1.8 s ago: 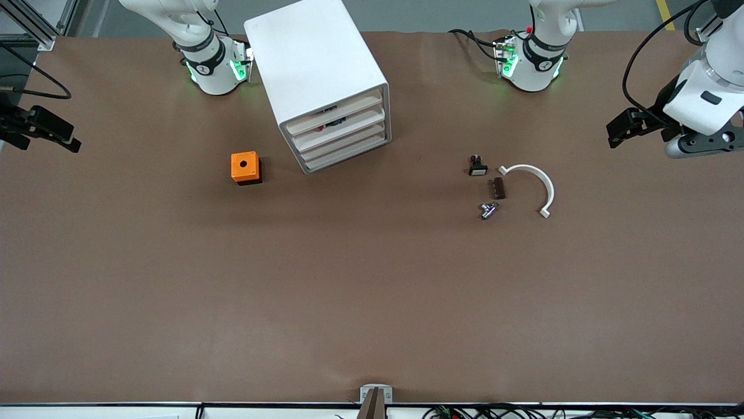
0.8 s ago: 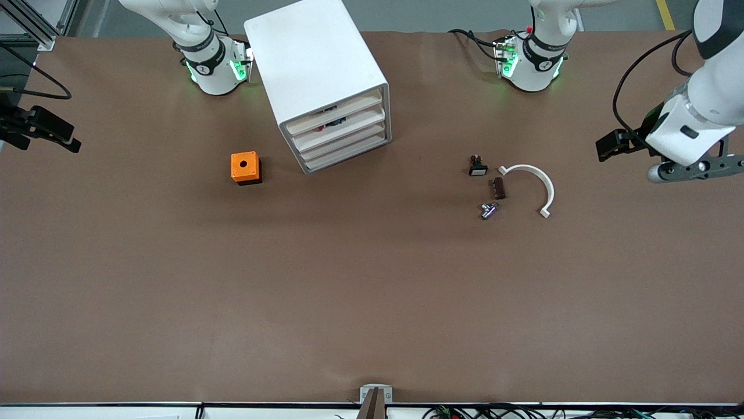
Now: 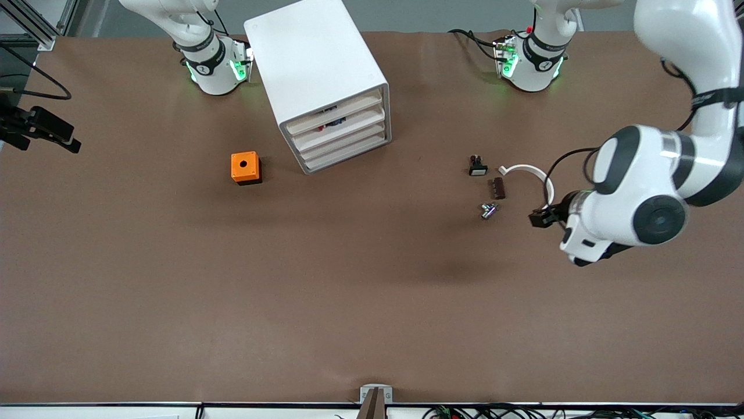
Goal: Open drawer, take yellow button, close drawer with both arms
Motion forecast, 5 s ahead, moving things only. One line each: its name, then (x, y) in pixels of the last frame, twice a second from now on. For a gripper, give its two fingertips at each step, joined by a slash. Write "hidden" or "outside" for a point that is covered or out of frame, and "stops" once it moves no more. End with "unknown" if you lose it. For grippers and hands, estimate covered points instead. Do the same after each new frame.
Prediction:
white top drawer: (322, 80) (322, 80) (322, 80) (322, 80) (322, 80) (322, 80) (322, 80) (324, 85) (335, 108) (343, 127) (345, 131)
robot's left gripper: (535, 212)/(569, 196) (478, 213)/(497, 183) (448, 184)/(461, 153) (402, 152)/(401, 122) (376, 134)/(374, 119) (364, 126)/(361, 113) (358, 116)/(355, 104) (351, 107)/(350, 103) (364, 132)/(363, 128) (381, 157)/(380, 153) (399, 182)/(398, 165)
robot's right gripper: (29, 146)/(77, 149) (29, 146)/(77, 149) (29, 146)/(77, 149) (30, 147)/(78, 149) (74, 167)/(121, 167) (102, 172)/(147, 171) (162, 147)/(204, 158) (217, 126)/(253, 147) (237, 129)/(269, 154) (283, 131)/(306, 161) (325, 138)/(341, 170)

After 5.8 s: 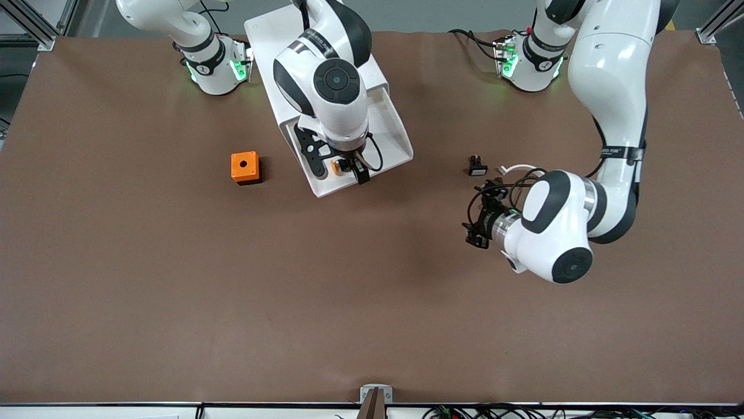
white top drawer: (348, 139) (348, 139) (348, 139) (348, 139) (348, 139) (348, 139) (342, 126) (334, 107) (325, 87) (322, 80) (322, 80)
yellow button with black body: (345, 165) (345, 166) (345, 166) (344, 166) (341, 165) (268, 175) (202, 197) (157, 223) (112, 249) (104, 258) (117, 258)
robot's left gripper: (465, 221)/(476, 188) (496, 237)/(519, 209) (492, 242)/(515, 215) (485, 240)/(509, 214) (470, 242)/(495, 218) (421, 230)/(451, 213) (368, 188)/(401, 178) (339, 153)/(371, 145) (327, 132)/(359, 124) (326, 129)/(357, 120) (376, 189)/(408, 178)
robot's right gripper: (345, 145)/(359, 176) (346, 150)/(358, 173) (347, 153)/(356, 172) (349, 157)/(355, 170) (348, 156)/(355, 169) (276, 156)/(289, 168) (146, 190)/(163, 196) (100, 224)/(119, 225) (87, 247)/(104, 247) (107, 250)/(122, 250) (108, 255)/(123, 254)

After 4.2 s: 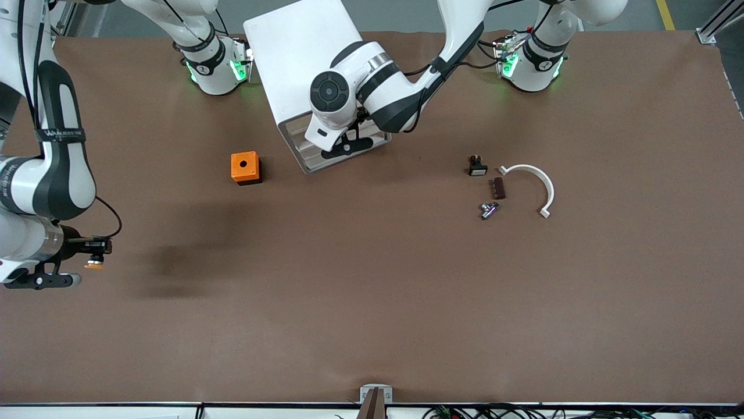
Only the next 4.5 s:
yellow button with black body: (95, 258) (110, 258) (118, 258) stops
robot's left gripper: (325, 128)/(356, 119) (337, 144)/(368, 134) (408, 211)/(441, 200) (490, 234)/(527, 219) (565, 206)/(608, 196) (613, 157)/(660, 150) (605, 147)/(653, 141) (606, 147)/(653, 141) (613, 142)/(660, 136) (615, 143)/(662, 136)
robot's right gripper: (92, 249)/(108, 249) (109, 252)/(124, 251) (109, 255)/(123, 254) (113, 255)/(127, 254) (93, 248)/(124, 246) (87, 215)/(127, 214) (68, 157)/(114, 158) (40, 140)/(89, 144) (32, 138)/(80, 142) (31, 138)/(79, 142)

